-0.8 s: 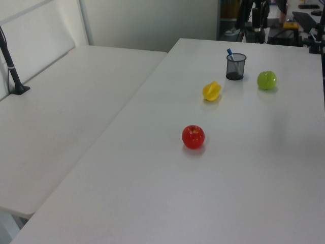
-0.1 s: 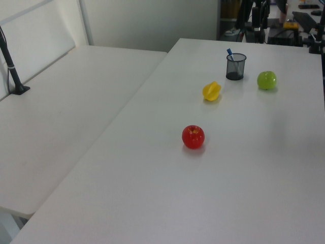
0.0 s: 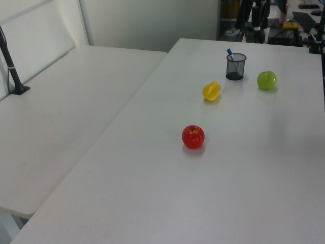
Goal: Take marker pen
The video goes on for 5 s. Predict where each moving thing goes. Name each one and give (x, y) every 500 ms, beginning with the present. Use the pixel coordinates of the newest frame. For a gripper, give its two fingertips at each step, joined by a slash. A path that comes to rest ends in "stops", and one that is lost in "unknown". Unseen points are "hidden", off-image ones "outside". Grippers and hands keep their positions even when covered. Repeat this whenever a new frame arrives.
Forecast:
blue and white marker pen: (235, 63) (235, 63) (235, 63) (235, 63) (235, 63) (235, 63) (235, 63) (235, 63) (236, 63) (236, 62) (232, 53)
gripper: (263, 28)/(257, 36) (255, 21)/(246, 26) (246, 14)/(235, 20) (239, 22)/(227, 28) (236, 34)/(224, 41) (234, 44)/(226, 49) (234, 49)/(228, 52) (233, 49)/(229, 52) (233, 50)/(230, 51) (233, 49)/(230, 50) (230, 40)/(227, 41)

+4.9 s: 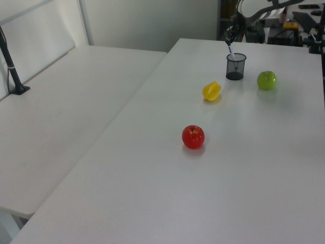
blue and white marker pen: (232, 55) (232, 42) (232, 32) (234, 42) (245, 55) (251, 80) (263, 97) (271, 112) (270, 119) stops
gripper: (230, 42)/(228, 43) (230, 28)/(227, 28) (230, 15)/(228, 16) (229, 27)/(226, 27) (235, 43)/(233, 44) (237, 72)/(236, 74) (246, 94)/(245, 96) (256, 107)/(256, 110) (254, 113)/(254, 115) (254, 114)/(253, 120) (254, 111)/(252, 120)

